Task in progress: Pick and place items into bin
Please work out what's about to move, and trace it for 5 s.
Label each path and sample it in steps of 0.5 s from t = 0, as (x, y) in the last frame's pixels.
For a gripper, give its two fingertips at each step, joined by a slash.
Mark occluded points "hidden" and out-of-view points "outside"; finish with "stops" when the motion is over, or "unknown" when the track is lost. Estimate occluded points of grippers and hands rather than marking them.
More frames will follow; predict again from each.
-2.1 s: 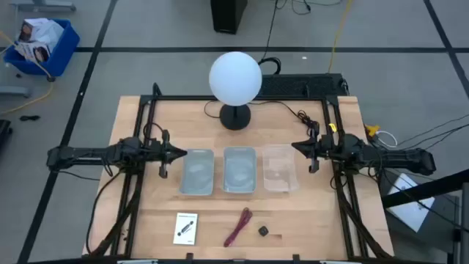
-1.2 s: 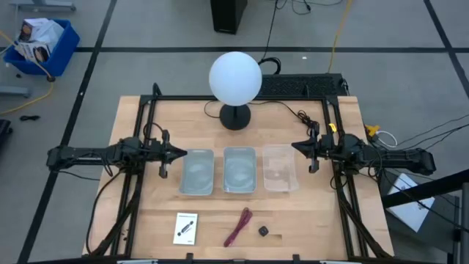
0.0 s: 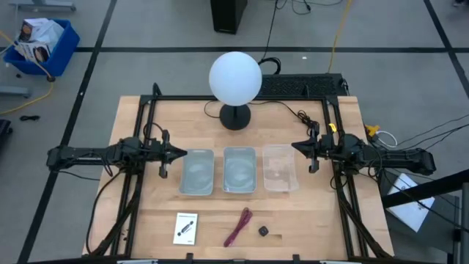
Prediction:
robot's left gripper: (187, 152)/(187, 153) (187, 152)/(187, 153) (187, 152)/(187, 153) (187, 152)/(187, 153) (187, 152)/(187, 153) (185, 149)/(185, 150) (183, 134)/(183, 135) (179, 127)/(180, 128) stops
robot's right gripper: (291, 145)/(291, 145) (291, 145)/(291, 145) (291, 145)/(291, 145) (291, 145)/(291, 145) (291, 145)/(291, 145) (291, 145)/(291, 145) (292, 144)/(292, 144) (293, 144)/(293, 144) (293, 152)/(293, 146) (281, 171)/(279, 157) (272, 208)/(269, 193)

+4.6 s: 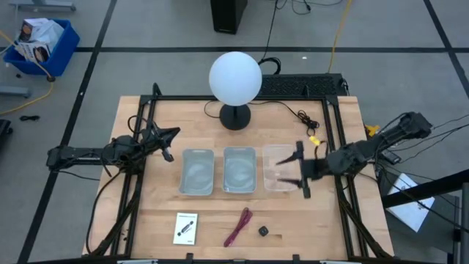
small black block: (263, 231) (263, 231) (263, 231) (263, 231) (263, 231) (263, 231) (263, 231) (263, 231) (262, 229) (261, 213) (271, 189)
robot's right gripper: (278, 179)/(276, 165) (272, 214)/(267, 200) (265, 228)/(258, 212) (266, 238)/(259, 223) (264, 236)/(257, 221) (264, 240)/(257, 225) (263, 239)/(257, 226) (264, 237)/(259, 229) (261, 235)/(257, 228) (260, 228)/(256, 219) (273, 189)/(273, 181)

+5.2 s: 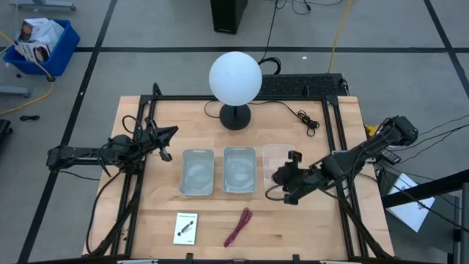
robot's right gripper: (275, 181)/(276, 173) (279, 174)/(280, 167) (278, 174)/(280, 167) (277, 177)/(278, 169) (276, 175)/(278, 165) (270, 182)/(269, 171) (263, 191)/(263, 190) (254, 201)/(254, 201) (241, 210)/(241, 210) (241, 214)/(240, 214) (238, 227)/(231, 216)

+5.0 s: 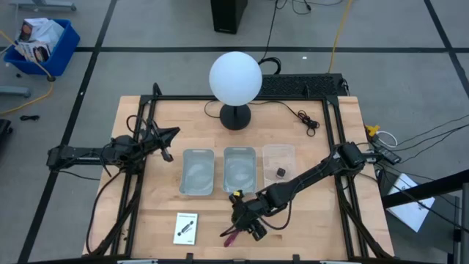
bundled maroon cable: (239, 227) (243, 227) (245, 225) (245, 225) (239, 216) (235, 199) (232, 174) (234, 166) (240, 164) (244, 161) (241, 166)
robot's right gripper: (238, 227)/(231, 216) (242, 231)/(236, 220) (244, 231)/(237, 221) (241, 229)/(240, 228) (234, 219)/(233, 218) (233, 199)/(233, 198) (223, 168)/(223, 167) (229, 162)/(229, 162) (238, 165)/(238, 164) (242, 162)/(242, 162) (239, 167)/(238, 166)

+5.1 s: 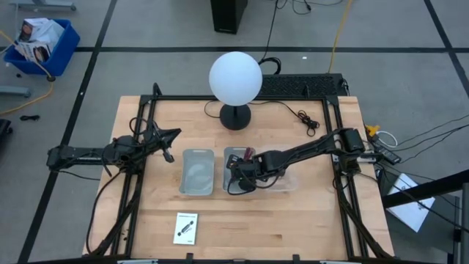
robot's left gripper: (180, 129)/(181, 130) (180, 129)/(181, 130) (180, 129)/(181, 130) (180, 129)/(181, 130) (180, 129)/(181, 130) (180, 129)/(181, 130) (186, 145)/(186, 147) (181, 150)/(181, 152) (182, 177)/(183, 179) (182, 214)/(184, 217) (179, 222)/(191, 231)
robot's right gripper: (239, 167)/(239, 167) (234, 168)/(232, 167) (237, 163)/(232, 159) (237, 171)/(237, 169) (256, 170)/(256, 170) (276, 154)/(276, 154) (284, 150)/(284, 150) (284, 151)/(284, 151) (284, 151)/(284, 151) (284, 152)/(284, 152) (283, 158)/(283, 158)

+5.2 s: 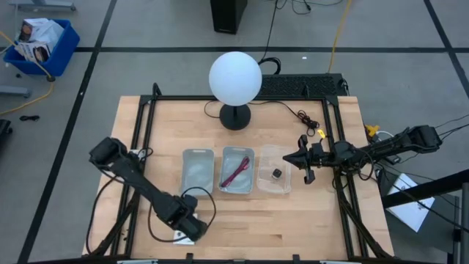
white booklet: (185, 229) (185, 229) (185, 229) (185, 229) (187, 229) (192, 228) (198, 227) (202, 220) (206, 213) (208, 202) (198, 179)
robot's left gripper: (178, 219)/(195, 229) (178, 219)/(195, 228) (180, 220)/(197, 229) (170, 220)/(188, 228) (176, 224)/(193, 232) (182, 222)/(199, 228) (189, 219)/(197, 222) (196, 221)/(197, 222) (201, 213)/(201, 213) (204, 194)/(204, 194) (189, 169)/(189, 169)

